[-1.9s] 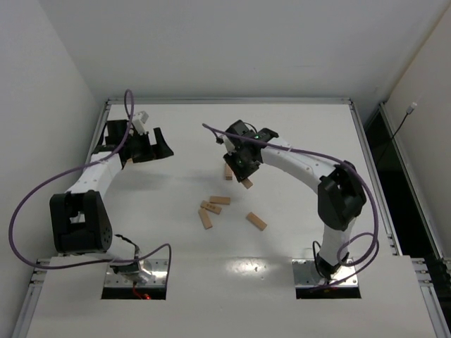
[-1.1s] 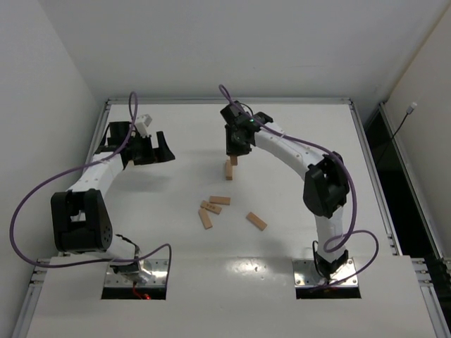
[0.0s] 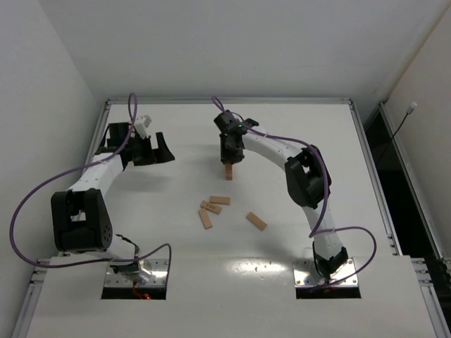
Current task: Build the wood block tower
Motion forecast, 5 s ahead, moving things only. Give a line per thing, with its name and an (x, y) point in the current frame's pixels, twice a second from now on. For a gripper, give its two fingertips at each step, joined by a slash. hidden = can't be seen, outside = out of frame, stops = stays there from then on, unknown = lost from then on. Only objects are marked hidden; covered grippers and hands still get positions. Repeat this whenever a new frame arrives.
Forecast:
robot's right gripper: (226, 162)/(229, 162) (227, 163)/(230, 163) (226, 164)/(230, 163) (226, 164)/(230, 164) (224, 164)/(233, 164) (223, 165)/(232, 165) (222, 164)/(230, 164) (223, 164)/(230, 164) (226, 164)/(233, 165) (222, 165)/(236, 165) (221, 164)/(237, 157)

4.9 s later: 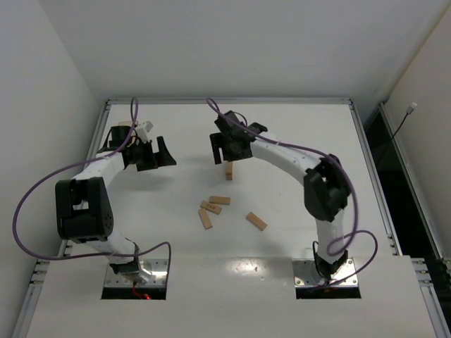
robot's right gripper: (218, 161)/(235, 158) (249, 206)/(254, 194) (255, 227)/(259, 218) (256, 224)/(261, 217) (255, 224)/(258, 219) (252, 223)/(256, 216) (257, 212)/(260, 210) (256, 212)/(265, 208) (248, 218)/(257, 214) (247, 222)/(254, 218) (247, 221)/(254, 217)

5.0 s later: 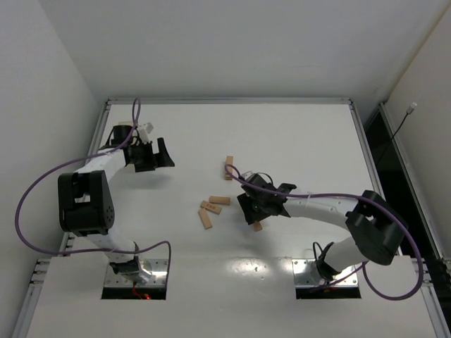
wooden block: (256, 222) (256, 222) (239, 193) (222, 164) (224, 157) (229, 161) stops
robot's left gripper: (157, 168)/(174, 165) (157, 168)/(174, 165) (157, 168)/(174, 164) (154, 171)/(173, 167) (155, 160)/(174, 157) (156, 162)/(176, 158) (157, 162)/(176, 158) (158, 163)/(177, 159) (158, 163)/(177, 159) (166, 163)/(185, 163) (164, 162)/(183, 162)
robot's right gripper: (246, 220)/(255, 216) (247, 219)/(256, 215) (252, 219)/(253, 219) (227, 173)/(230, 172) (225, 159)/(229, 158) (226, 155)/(229, 155) (226, 158)/(229, 158) (226, 160)/(229, 160) (221, 162)/(235, 161) (222, 158)/(236, 157) (220, 158)/(233, 157)

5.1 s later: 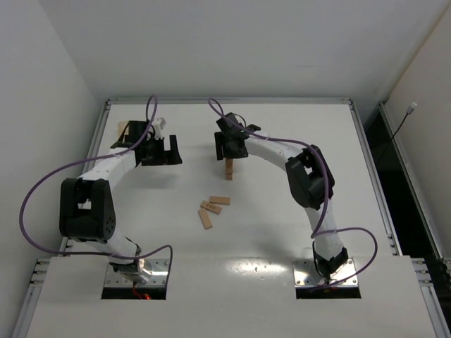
robot's left gripper: (162, 162)/(182, 161) (161, 162)/(181, 161) (162, 163)/(181, 162) (162, 163)/(181, 162) (162, 167)/(181, 166) (186, 172)/(202, 179) (203, 199)/(212, 208) (208, 208)/(220, 212) (199, 216)/(211, 219) stops
robot's right gripper: (221, 158)/(234, 157) (224, 160)/(234, 158) (225, 161)/(233, 160) (221, 161)/(235, 159) (220, 160)/(238, 155) (255, 153)/(276, 139) (288, 169)/(309, 154) (297, 167)/(319, 153) (300, 168)/(322, 155) (300, 169)/(322, 156) (297, 171)/(318, 158)

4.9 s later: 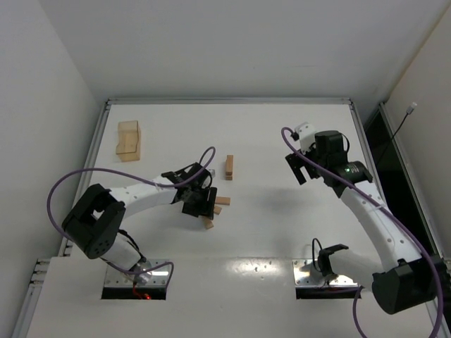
wooden block: (206, 219) (208, 219) (209, 216) (202, 211) (212, 179) (220, 167) (226, 158) (228, 158) stops
robot's left gripper: (201, 216)/(212, 218) (202, 218)/(213, 219) (208, 216)/(213, 217) (202, 212)/(205, 212) (212, 179)/(215, 179) (229, 158)/(233, 158) (226, 158)/(230, 159) (227, 161)/(231, 161) stops
robot's right gripper: (298, 170)/(318, 157) (298, 170)/(319, 157) (300, 170)/(322, 158) (301, 169)/(322, 158) (295, 171)/(316, 161) (295, 173)/(316, 164) (294, 175)/(315, 166) stops

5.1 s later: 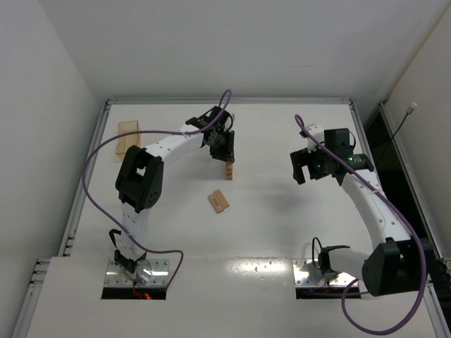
robot's left gripper: (230, 160)/(233, 160) (229, 161)/(234, 161) (224, 163)/(238, 163) (225, 163)/(238, 163) (227, 159)/(239, 159) (227, 159)/(237, 159) (227, 159)/(236, 160) (225, 158)/(240, 160) (198, 131)/(222, 131) (126, 151)/(146, 139) (130, 153)/(149, 141)
robot's right gripper: (294, 176)/(314, 167) (294, 176)/(314, 168) (294, 176)/(314, 168) (293, 176)/(313, 168) (293, 177)/(312, 168) (293, 176)/(313, 168) (293, 176)/(313, 168) (293, 176)/(313, 168) (274, 185)/(288, 175) (224, 205)/(234, 196) (226, 199)/(233, 195)

